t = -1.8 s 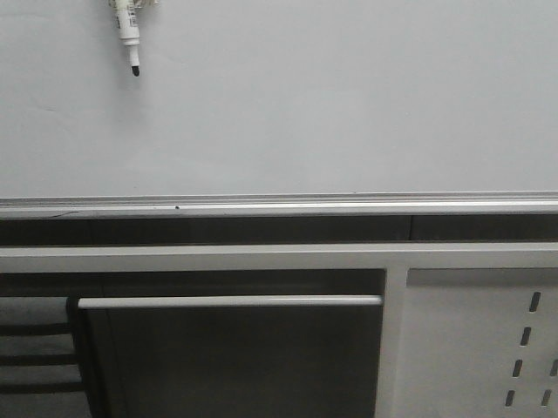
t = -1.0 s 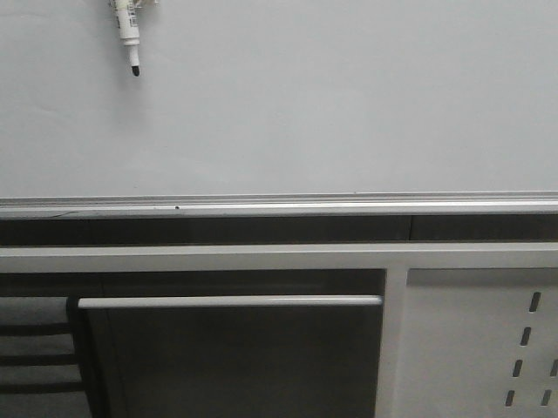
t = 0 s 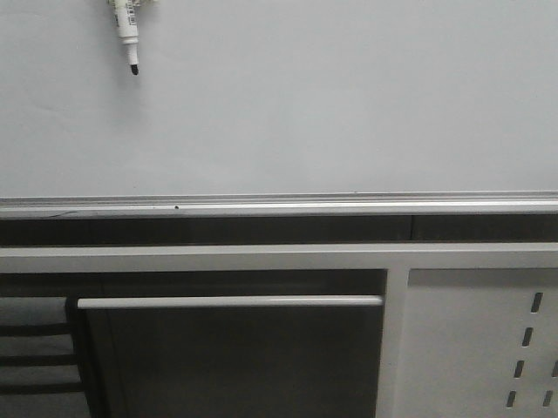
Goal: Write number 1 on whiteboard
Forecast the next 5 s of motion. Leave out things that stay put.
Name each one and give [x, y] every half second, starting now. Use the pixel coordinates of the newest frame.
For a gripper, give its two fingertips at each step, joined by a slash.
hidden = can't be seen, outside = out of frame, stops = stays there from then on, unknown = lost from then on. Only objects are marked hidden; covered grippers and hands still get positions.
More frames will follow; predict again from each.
white marker with taped red magnet: [128, 24] [128, 24] [128, 24] [128, 24] [128, 24] [130, 25] [132, 25] [175, 31] [319, 77] [325, 85] [330, 94]
left gripper: outside outside outside outside outside outside outside [184, 5]/[174, 1] [319, 80]/[310, 54] [322, 81]/[314, 56] [325, 83]/[318, 59]

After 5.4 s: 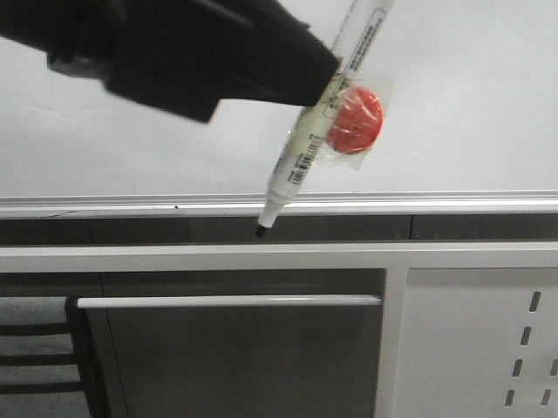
white marker with taped red magnet: [335, 101] hidden hidden hidden [360, 33] [358, 68] [324, 62] [269, 59] [248, 58] stops
left gripper: [328, 84]/[321, 61] outside outside outside outside outside outside [274, 37]/[255, 23] [272, 39]/[254, 24] [269, 43]/[252, 27] [267, 47]/[251, 30]

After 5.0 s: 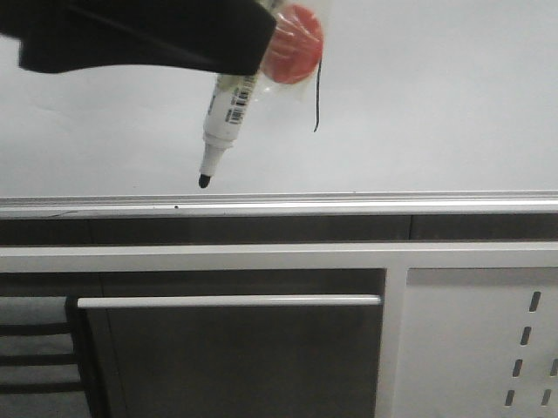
white marker with taped red magnet: [251, 61] [166, 16] [136, 14] [154, 17] stops

